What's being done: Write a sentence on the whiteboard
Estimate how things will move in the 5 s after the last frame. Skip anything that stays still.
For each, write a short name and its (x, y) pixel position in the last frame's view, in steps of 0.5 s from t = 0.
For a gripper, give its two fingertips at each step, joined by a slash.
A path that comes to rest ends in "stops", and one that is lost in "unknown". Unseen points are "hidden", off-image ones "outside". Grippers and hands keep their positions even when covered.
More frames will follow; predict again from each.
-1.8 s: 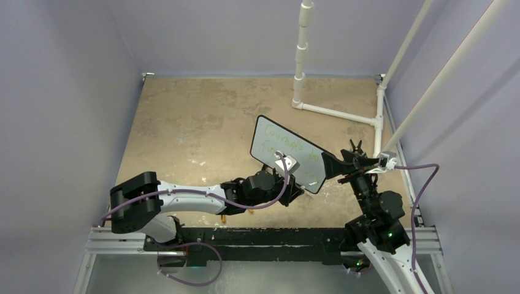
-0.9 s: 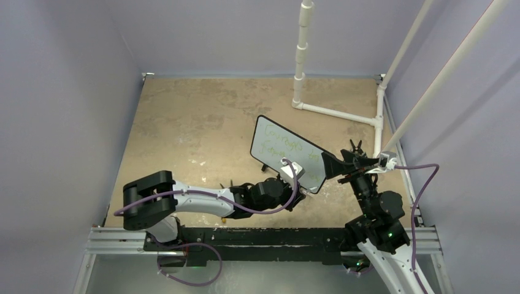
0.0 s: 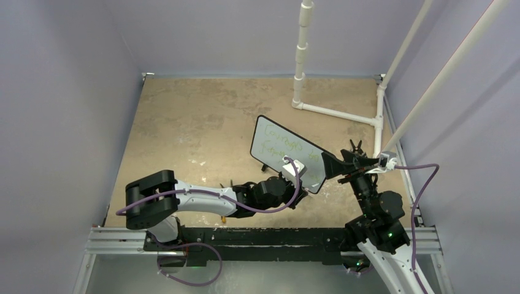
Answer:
white marker pen: (305, 190) (305, 190) (305, 190) (305, 190) (305, 190) (294, 174) (283, 156) (281, 148) (285, 149) stops
robot's left gripper: (306, 191)/(308, 192) (305, 190)/(307, 192) (305, 190)/(307, 192) (305, 190)/(307, 192) (305, 190)/(307, 192) (300, 177)/(301, 179) (283, 158)/(285, 160) (282, 144)/(283, 146) (291, 149)/(292, 151) (293, 150)/(294, 152) (294, 151)/(296, 152)
robot's right gripper: (323, 152)/(341, 149) (323, 152)/(341, 149) (323, 152)/(341, 149) (323, 152)/(341, 149) (323, 152)/(341, 149) (326, 148)/(344, 145) (319, 137)/(337, 130) (304, 133)/(313, 128) (302, 132)/(306, 128) (302, 132)/(304, 130) (301, 133)/(301, 132)

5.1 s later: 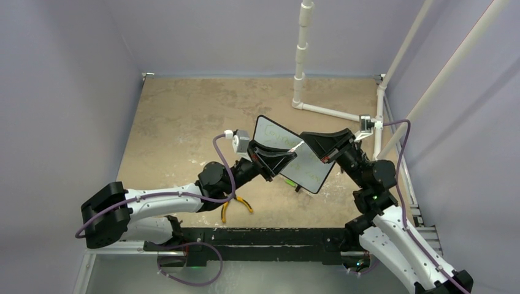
white marker pen: (288, 152) (287, 155) (286, 158) (286, 160) (278, 156) (256, 146) (242, 138) (230, 135) (225, 133) stops
robot's left gripper: (295, 151)/(296, 153) (285, 151)/(295, 164) (284, 152)/(294, 167) (289, 157)/(295, 166) (293, 159)/(294, 161) (266, 151)/(268, 153) (247, 142)/(248, 143) (232, 135)/(234, 137) stops
robot's right gripper: (301, 132)/(301, 132) (302, 133)/(302, 133) (296, 137)/(296, 137) (290, 142)/(290, 142) (288, 143)/(290, 141) (289, 153)/(297, 147) (282, 164)/(291, 158) (263, 180)/(274, 173) (267, 180)/(277, 175) (273, 180)/(283, 176) (277, 183)/(287, 179)

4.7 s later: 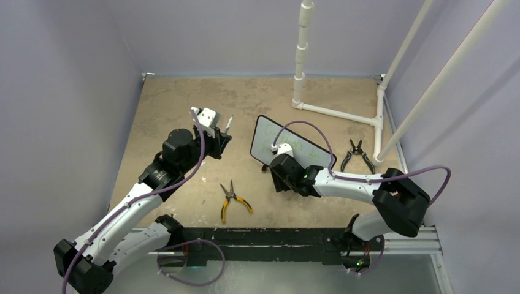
robot's right gripper: (276, 182)/(286, 179) (276, 182)/(287, 178) (277, 182)/(287, 178) (277, 181)/(288, 178) (277, 181)/(288, 178) (276, 183)/(283, 181) (269, 190)/(278, 188) (275, 190)/(294, 195) (281, 189)/(294, 197) (288, 189)/(300, 198) (287, 188)/(294, 193)

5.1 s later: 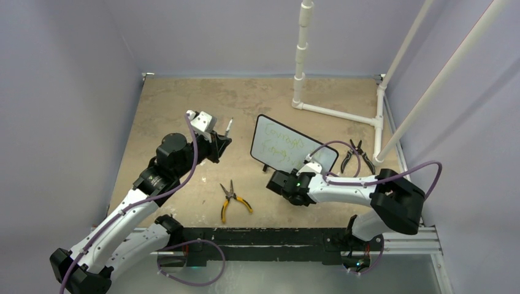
white marker pen: (226, 136) (226, 136) (233, 139) (247, 145) (255, 153) (255, 150) stops
green marker cap: hidden hidden hidden (274, 142) (284, 117) (276, 119) (270, 120) stops
robot's left gripper: (229, 137)/(230, 139) (229, 137)/(230, 139) (236, 142)/(238, 143) (251, 147)/(252, 149) (260, 155)/(261, 156) (261, 153)/(262, 154) (261, 148)/(261, 150) stops
robot's right gripper: (287, 188)/(294, 192) (286, 188)/(288, 189) (280, 175)/(280, 175) (278, 132)/(278, 132) (288, 108)/(288, 108) (278, 109)/(278, 109) (275, 112)/(275, 112) stops

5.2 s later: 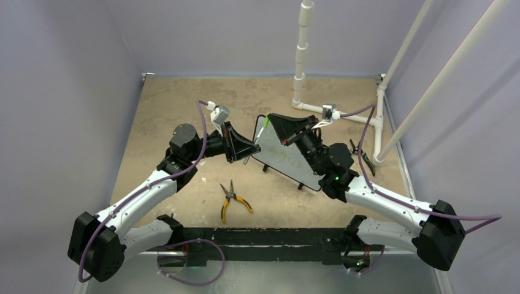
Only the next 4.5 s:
white marker pen: (254, 145) (253, 145) (250, 145) (249, 148) (249, 153) (248, 158) stops
green marker cap: (266, 122) (262, 125) (257, 128) (256, 132) (257, 138) (258, 144) (258, 146) stops
robot's left gripper: (260, 147)/(260, 148) (258, 146)/(259, 147) (256, 145)/(257, 146) (256, 147)/(256, 148) (256, 153)/(256, 154) (255, 157)/(255, 159) stops
robot's right gripper: (271, 113)/(271, 113) (265, 117)/(265, 117) (261, 121)/(261, 121) (259, 126)/(259, 126) (259, 130)/(262, 130) (256, 130)/(265, 128) (252, 134)/(259, 133) (256, 133)/(256, 133) (253, 134)/(254, 134) (251, 137)/(251, 137)

